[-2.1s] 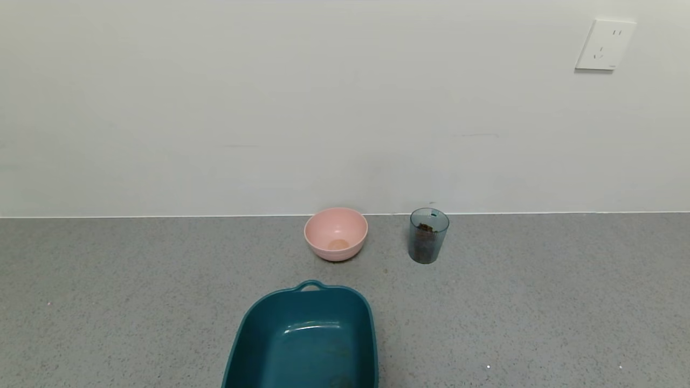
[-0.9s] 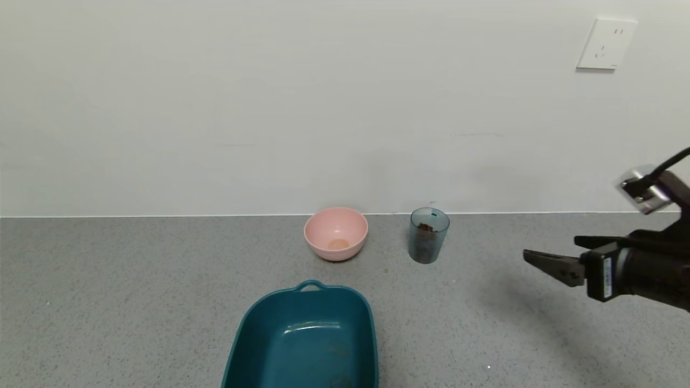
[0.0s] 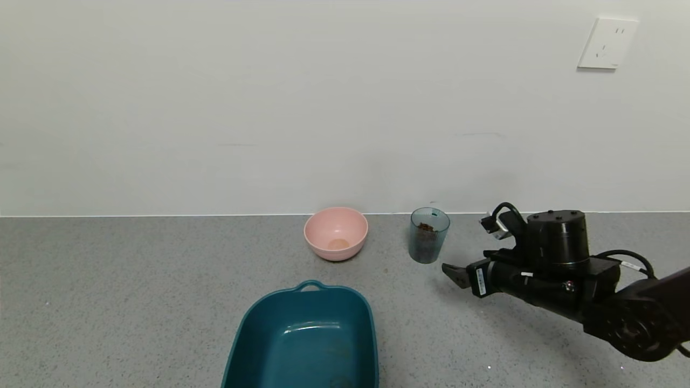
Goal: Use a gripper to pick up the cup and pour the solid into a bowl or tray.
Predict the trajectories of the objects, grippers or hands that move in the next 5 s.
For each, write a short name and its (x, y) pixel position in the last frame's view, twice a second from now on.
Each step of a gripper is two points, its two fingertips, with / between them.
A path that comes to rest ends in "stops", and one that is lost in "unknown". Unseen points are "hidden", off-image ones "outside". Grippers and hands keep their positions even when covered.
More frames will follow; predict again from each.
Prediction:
translucent blue-gray cup: (427, 236) (427, 236) (427, 236) (427, 236) (427, 236) (426, 236) (424, 236) (424, 235) (425, 232) (423, 218) (413, 206)
brown coffee beans: (425, 240) (425, 240) (425, 240) (425, 240) (425, 240) (424, 240) (423, 240) (423, 240) (424, 236) (422, 223) (415, 212)
robot's right gripper: (446, 266)/(486, 253) (429, 262)/(466, 251) (416, 255)/(453, 245) (410, 245)/(447, 236) (405, 242)/(442, 234) (404, 242)/(441, 235) (408, 241)/(437, 235) (409, 241)/(437, 236) (410, 236)/(439, 230) (409, 229)/(439, 219) (407, 219)/(435, 200)

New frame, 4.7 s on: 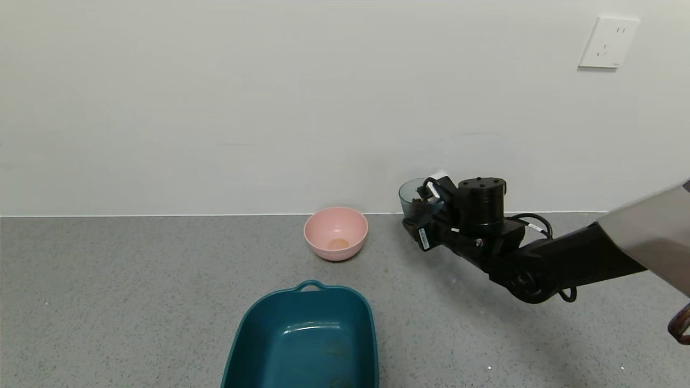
translucent blue-gray cup: (419, 209) (407, 203) (397, 201) (388, 200) (378, 199) (372, 199) (375, 196) (376, 198) (371, 202) stops
brown coffee beans: (420, 214) (410, 209) hidden hidden hidden hidden hidden (368, 209) (361, 215) (353, 222) (344, 232)
robot's right gripper: (408, 220)/(437, 207) (401, 221)/(428, 200) (393, 216)/(418, 192) (387, 216)/(407, 190) (380, 216)/(396, 188) (381, 218)/(391, 190) (385, 210)/(389, 181) (382, 208)/(382, 180) (380, 210)/(377, 182) (376, 210)/(371, 182) (375, 207)/(367, 179)

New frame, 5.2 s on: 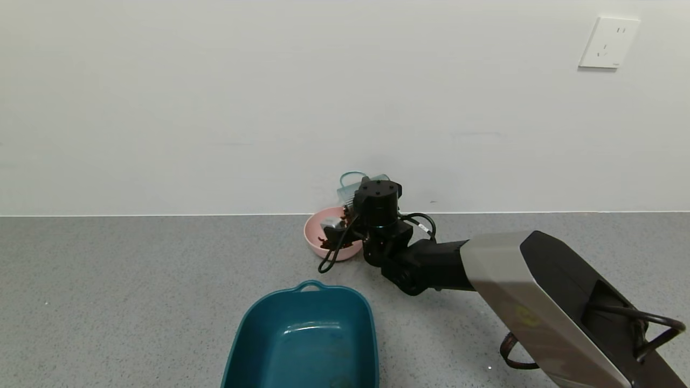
translucent blue-gray cup: (365, 198) (366, 201) (366, 203) (368, 206) (386, 206) (410, 206) (425, 214) (429, 220) (428, 223) (426, 226) (424, 229)
robot's right gripper: (375, 207)/(367, 179) (375, 207)/(367, 180) (374, 208)/(369, 180) (374, 217)/(376, 188) (390, 221)/(401, 191) (413, 223)/(435, 197) (417, 231)/(448, 214) (416, 235)/(450, 226) (413, 231)/(447, 226) (407, 226)/(439, 222) (407, 232)/(438, 227)

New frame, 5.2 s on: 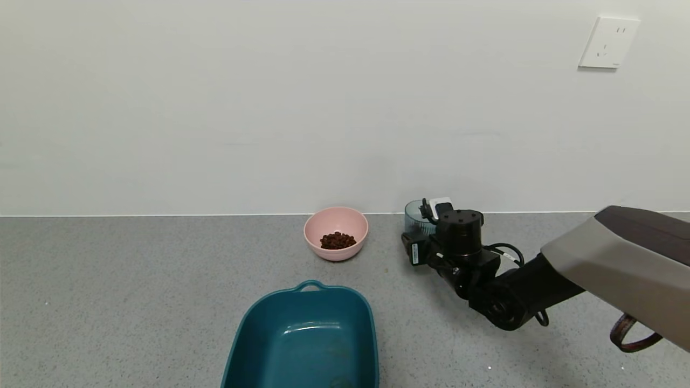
robot's right gripper: (407, 234)/(438, 230) (407, 239)/(437, 235) (406, 242)/(438, 236) (404, 243)/(440, 236) (404, 245)/(442, 238) (407, 244)/(447, 235) (425, 240)/(469, 230) (472, 263)/(526, 245) (553, 318)/(613, 288) (675, 333)/outside outside

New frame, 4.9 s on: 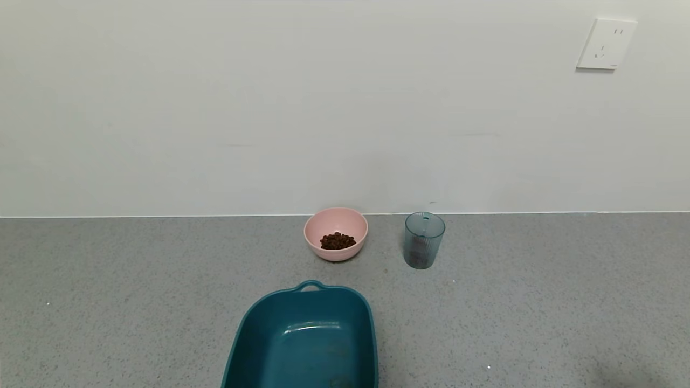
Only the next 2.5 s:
robot's right gripper: outside outside outside outside outside outside/(660, 326)

